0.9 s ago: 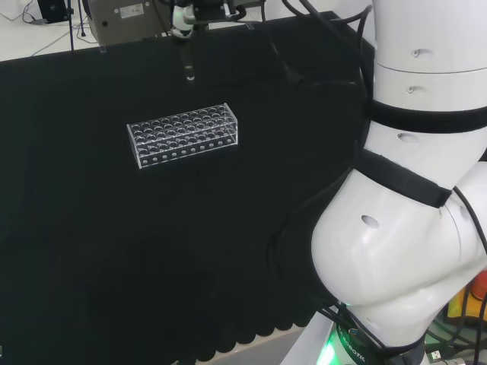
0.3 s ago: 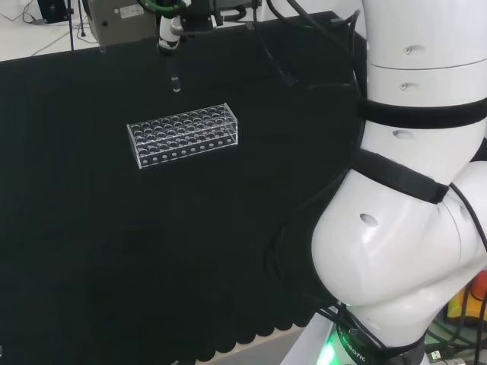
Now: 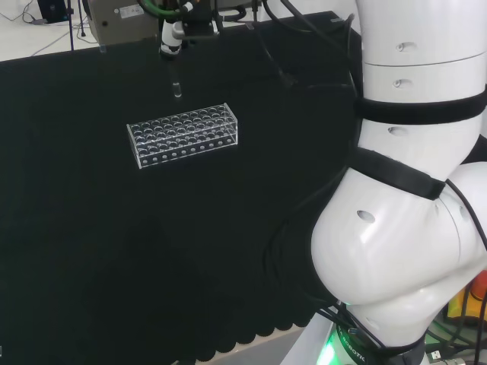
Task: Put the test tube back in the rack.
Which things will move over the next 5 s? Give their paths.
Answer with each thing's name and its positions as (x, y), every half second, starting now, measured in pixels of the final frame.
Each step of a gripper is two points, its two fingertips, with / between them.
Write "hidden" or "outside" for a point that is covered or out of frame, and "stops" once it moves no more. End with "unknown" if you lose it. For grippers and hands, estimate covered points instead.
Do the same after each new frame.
clear glass test tube: (174, 71) (172, 80) (168, 88) (170, 90) (173, 91) (172, 97) (171, 102) (172, 108) (174, 116) stops
robot gripper: (168, 60)/(173, 52) (167, 69)/(172, 62) (164, 78)/(168, 70) (166, 79)/(171, 71) (169, 81)/(174, 73) (168, 86)/(172, 78) (167, 91)/(171, 84) (168, 98)/(172, 90) (170, 108)/(175, 100) (169, 114)/(174, 106) (147, 103)/(178, 92)

